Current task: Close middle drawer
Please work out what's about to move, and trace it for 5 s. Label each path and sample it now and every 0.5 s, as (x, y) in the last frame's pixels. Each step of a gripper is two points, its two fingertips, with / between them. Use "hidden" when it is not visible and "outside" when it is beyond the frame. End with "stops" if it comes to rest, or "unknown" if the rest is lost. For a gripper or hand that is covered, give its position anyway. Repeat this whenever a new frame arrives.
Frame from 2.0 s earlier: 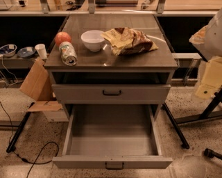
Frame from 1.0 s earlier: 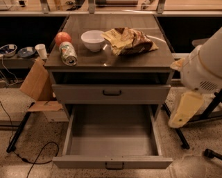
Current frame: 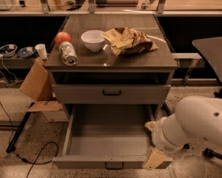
grey drawer with black handle: (112, 135) (112, 135) (112, 135) (112, 135) (112, 134) (112, 133) (112, 132) (112, 126) (112, 119) stops
robot gripper: (146, 125)/(146, 168) (137, 151)/(136, 168) (130, 165)/(129, 170) (129, 168)/(128, 174) (128, 167)/(127, 173) (127, 164)/(126, 171) (126, 161)/(125, 168) (127, 150)/(121, 175) (127, 141)/(119, 177) (126, 142)/(118, 175) (124, 145)/(120, 163)

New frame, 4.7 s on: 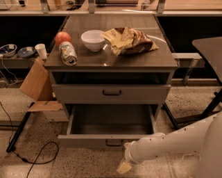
grey drawer with black handle: (112, 119) (112, 119) (112, 119) (112, 119) (112, 118) (112, 113) (112, 109) (112, 107) stops
robot gripper: (126, 144)/(119, 172) (123, 146)/(120, 158) (124, 146)/(123, 151) (127, 144)/(125, 148) (129, 141)/(127, 145) (128, 133)/(123, 149) (127, 126)/(120, 154) (124, 123)/(115, 151) (123, 123)/(115, 150) (127, 124)/(119, 150) (133, 124)/(123, 152)

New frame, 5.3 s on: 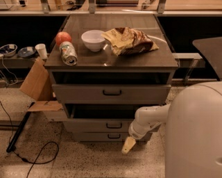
grey drawer with black handle: (112, 107) (112, 107) (112, 107) (112, 106) (112, 104) (112, 103) (112, 102) stops
robot gripper: (134, 124)/(124, 153) (133, 124)/(123, 153) (132, 124)/(122, 153) (130, 122)/(120, 149) (129, 120)/(118, 146) (127, 118)/(116, 144) (126, 117)/(115, 143) (125, 116)/(114, 142) (125, 116)/(114, 142) (126, 116)/(116, 142) (127, 116)/(117, 142)

